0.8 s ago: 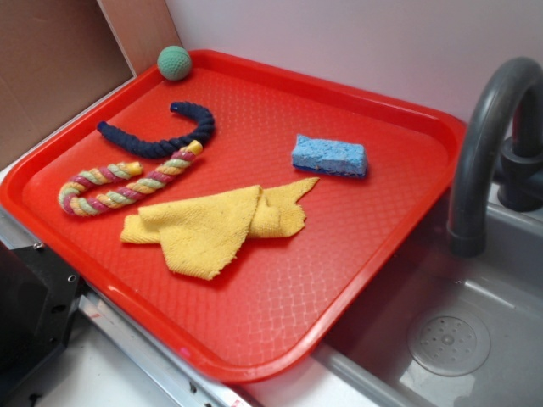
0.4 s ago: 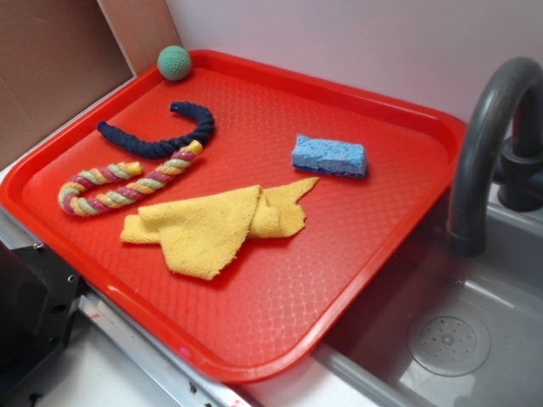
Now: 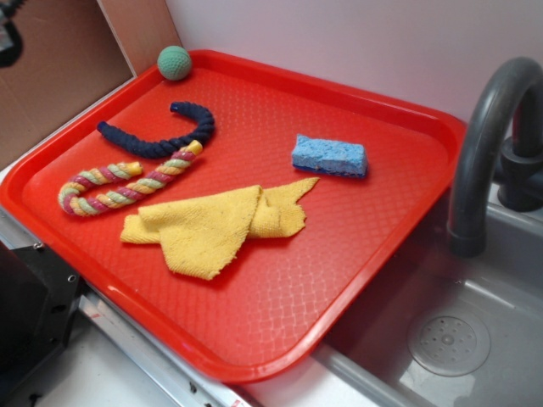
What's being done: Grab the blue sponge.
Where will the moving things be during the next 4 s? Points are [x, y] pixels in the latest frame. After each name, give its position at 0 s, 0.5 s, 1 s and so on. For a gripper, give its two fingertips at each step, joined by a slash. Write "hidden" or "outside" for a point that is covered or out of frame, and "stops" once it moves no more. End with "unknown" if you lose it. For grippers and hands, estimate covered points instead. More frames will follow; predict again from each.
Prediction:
blue sponge: [329, 157] [329, 157] [329, 157] [329, 157] [329, 157] [331, 156] [308, 137] [232, 87] [153, 46]
robot's right gripper: outside/[11, 63] [133, 32]/[122, 71] [224, 47]/[207, 88] [275, 93]/[255, 133] [313, 134]/[290, 175] [333, 160]/[313, 193] [323, 165]/[311, 193] [214, 83]/[219, 102] [121, 60]/[144, 64]

